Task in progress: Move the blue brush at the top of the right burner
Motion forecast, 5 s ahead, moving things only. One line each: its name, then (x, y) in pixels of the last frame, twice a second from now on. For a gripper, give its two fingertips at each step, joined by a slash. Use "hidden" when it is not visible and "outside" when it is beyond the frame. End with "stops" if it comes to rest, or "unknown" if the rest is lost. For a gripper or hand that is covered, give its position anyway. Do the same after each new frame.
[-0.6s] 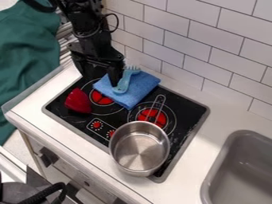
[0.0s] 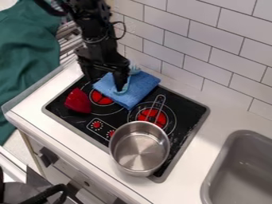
blue brush: (126, 79) (126, 79) (125, 78) (127, 76) (139, 63) (171, 91) (183, 98) (195, 105) (199, 112) (194, 118) (194, 118)
black robot gripper: (92, 82)/(120, 90) (103, 77)/(128, 84) (115, 72)/(136, 77) (122, 68)/(142, 73) (134, 53)/(155, 59) (165, 78)/(189, 87) (176, 87)/(200, 97) (187, 95)/(211, 106) (189, 98)/(215, 109) (178, 88)/(208, 100) (175, 74)/(205, 87)

